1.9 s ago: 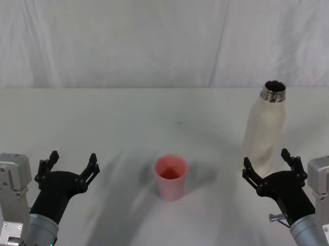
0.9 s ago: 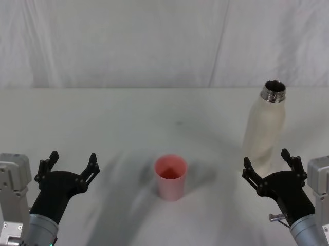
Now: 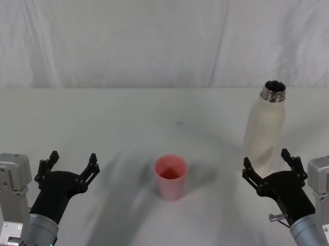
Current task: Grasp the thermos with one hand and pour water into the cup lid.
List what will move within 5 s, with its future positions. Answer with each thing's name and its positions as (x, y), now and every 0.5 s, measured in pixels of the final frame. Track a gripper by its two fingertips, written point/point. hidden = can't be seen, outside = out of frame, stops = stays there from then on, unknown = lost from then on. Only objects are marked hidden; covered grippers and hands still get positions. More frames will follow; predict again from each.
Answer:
robot's right gripper: (246, 156)/(282, 149) (248, 156)/(283, 150) (249, 158)/(282, 154) (246, 152)/(277, 147) (246, 146)/(278, 142) (244, 144)/(275, 139) (243, 143)/(273, 139) stops

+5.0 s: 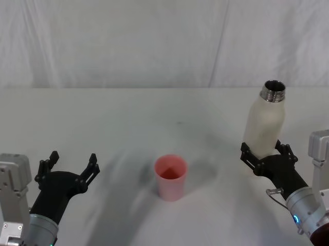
white thermos with steel neck: (264, 131) (262, 127) (264, 127) (266, 127) (256, 133) (248, 138) (247, 140) (246, 142) (246, 143) (245, 142) (243, 140)
robot's right gripper: (243, 142)/(272, 138) (245, 139)/(274, 133) (253, 139)/(284, 127) (255, 143)/(286, 126) (252, 148)/(280, 127) (249, 151)/(274, 128) (248, 152)/(270, 129) (247, 153)/(267, 130) (246, 153)/(266, 130) (246, 152)/(266, 128) (244, 149)/(263, 125)

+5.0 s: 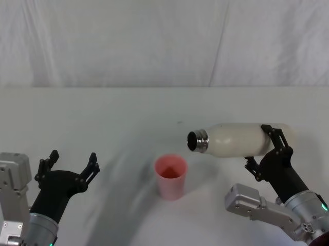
white thermos with steel neck: (243, 140) (241, 140) (239, 142) (237, 141) (237, 140) (235, 138) stops
robot's right gripper: (244, 149)/(263, 125) (243, 149)/(261, 125) (241, 151)/(258, 126) (241, 150)/(257, 125) (241, 147)/(255, 123) (240, 145)/(253, 121) stops

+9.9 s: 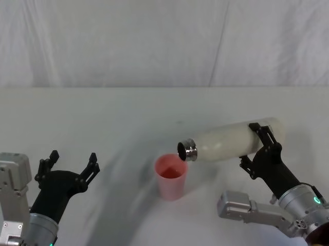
white thermos with steel neck: (233, 140) (236, 134) (244, 129) (257, 126) (270, 123) (280, 121) (276, 126) (275, 126) stops
robot's right gripper: (237, 148)/(251, 124) (236, 145)/(257, 120) (238, 144)/(266, 121) (247, 139)/(279, 124) (257, 134)/(288, 125) (259, 136)/(288, 130) (256, 140)/(285, 135) (255, 138)/(284, 133) (256, 136)/(286, 133) (257, 137)/(286, 134) (255, 138)/(284, 135)

